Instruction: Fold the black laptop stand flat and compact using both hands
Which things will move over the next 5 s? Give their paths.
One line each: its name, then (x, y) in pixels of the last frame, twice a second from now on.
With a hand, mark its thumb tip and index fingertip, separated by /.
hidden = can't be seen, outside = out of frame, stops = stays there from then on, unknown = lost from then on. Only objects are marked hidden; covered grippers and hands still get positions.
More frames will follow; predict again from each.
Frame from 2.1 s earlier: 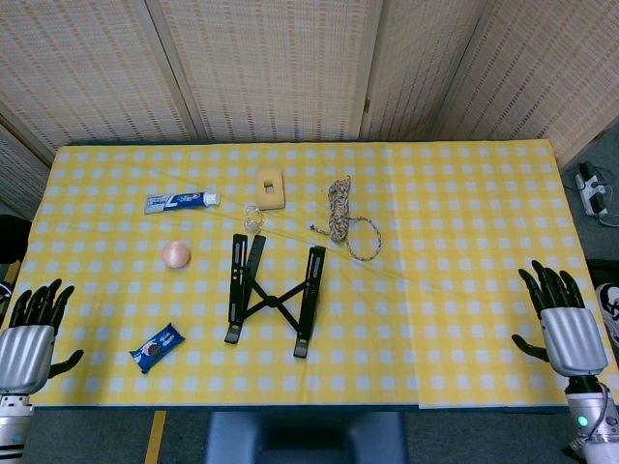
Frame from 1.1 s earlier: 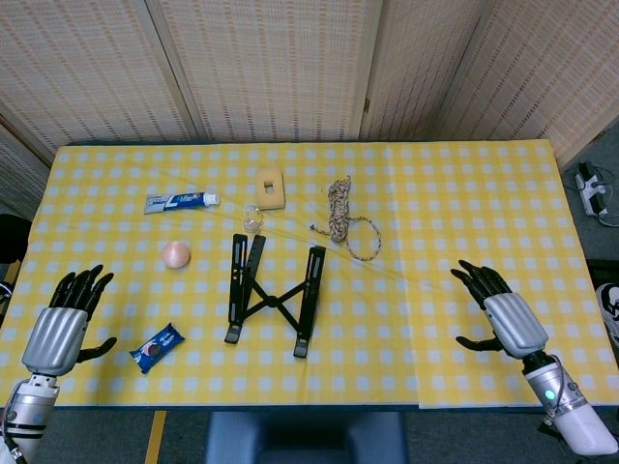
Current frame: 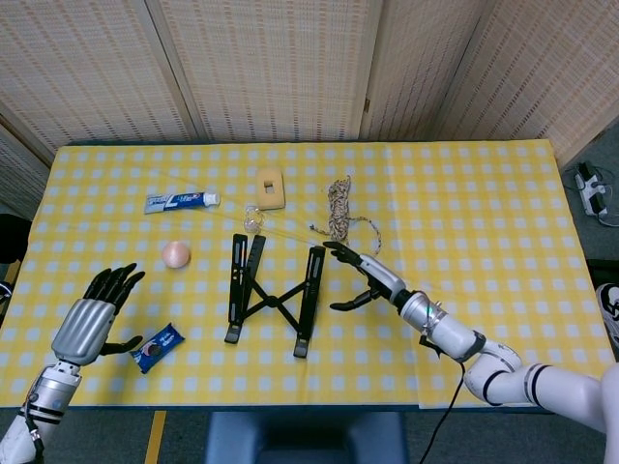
black folding laptop stand: (275, 295) (274, 297) (272, 303) (272, 307) stops
left robot hand: (142, 337)/(145, 273) (158, 335)/(163, 270) (186, 338)/(196, 275) (213, 344)/(227, 286) (227, 339)/(237, 293) (232, 335)/(240, 296) (230, 333)/(236, 297) (229, 333)/(234, 298) (229, 333)/(234, 300) (231, 335)/(237, 303) (232, 336)/(238, 305)
right robot hand: (330, 305)/(324, 244) (316, 308)/(300, 259) (315, 339)/(284, 296) (319, 369)/(283, 324) (322, 377)/(286, 331) (321, 377)/(286, 332) (320, 378)/(285, 333) (319, 379)/(285, 334) (317, 377)/(284, 332) (311, 372)/(280, 328) (310, 364)/(282, 327)

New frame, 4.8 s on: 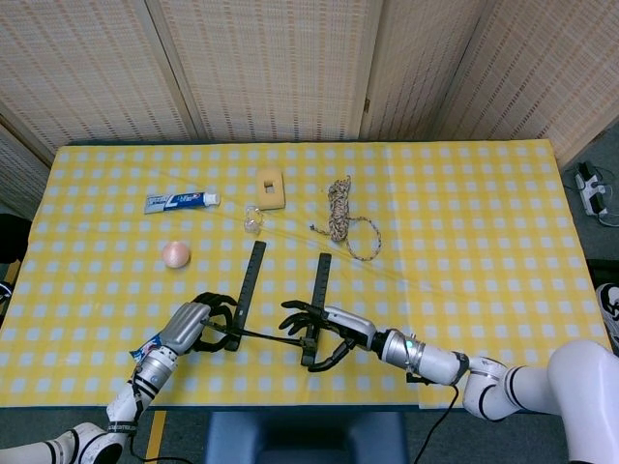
left robot hand: (231, 335)/(238, 304) (232, 336)/(239, 306) (233, 338)/(241, 308) (233, 341)/(240, 307) (224, 346)/(235, 294) (210, 337)/(221, 285) (206, 321)/(220, 272) (220, 301)/(242, 255) (236, 283)/(264, 238) (241, 276)/(269, 230) (242, 276)/(271, 230)
right robot hand: (308, 368)/(279, 328) (313, 359)/(288, 327) (316, 365)/(290, 336) (315, 374)/(287, 334) (305, 379)/(278, 312) (295, 348)/(277, 279) (319, 310)/(314, 239) (344, 315)/(328, 251) (354, 327)/(321, 276) (345, 324)/(313, 287) (336, 322)/(306, 294)

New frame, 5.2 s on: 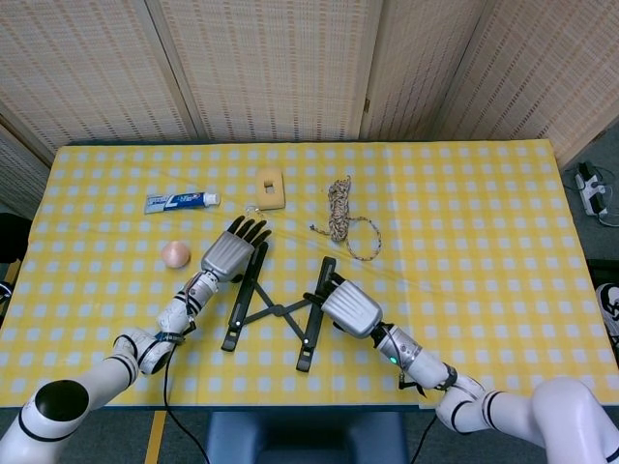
black folding laptop stand: (279, 306) (281, 309) (284, 312) (284, 313) stops
left robot hand: (243, 276)/(272, 231) (250, 280)/(274, 235) (250, 286)/(273, 239) (251, 291)/(273, 245) (255, 300)/(280, 253) (262, 306)/(287, 260) (241, 298)/(261, 244) (221, 294)/(236, 237) (211, 292)/(224, 234) (207, 291)/(218, 233) (207, 291)/(218, 233)
right robot hand: (334, 323)/(304, 295) (331, 327)/(301, 304) (328, 331)/(298, 308) (325, 334)/(295, 313) (316, 334)/(287, 314) (311, 334)/(281, 316) (311, 338)/(265, 322) (311, 337)/(261, 322) (309, 335)/(259, 322) (309, 334)/(256, 324) (306, 332)/(253, 322)

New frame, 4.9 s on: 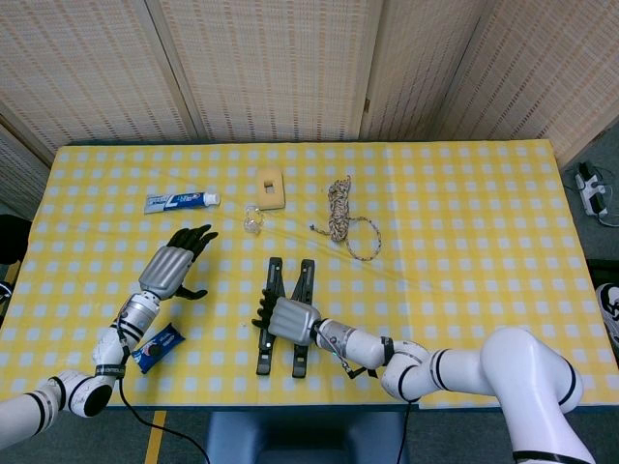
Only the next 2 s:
left robot hand: (207, 291)/(218, 233) (207, 292)/(219, 234) (203, 291)/(213, 233) (178, 284)/(184, 226) (139, 300)/(138, 241)
right robot hand: (307, 332)/(252, 322) (302, 331)/(256, 323) (306, 327)/(265, 314) (341, 311)/(302, 273) (422, 311)/(404, 253)

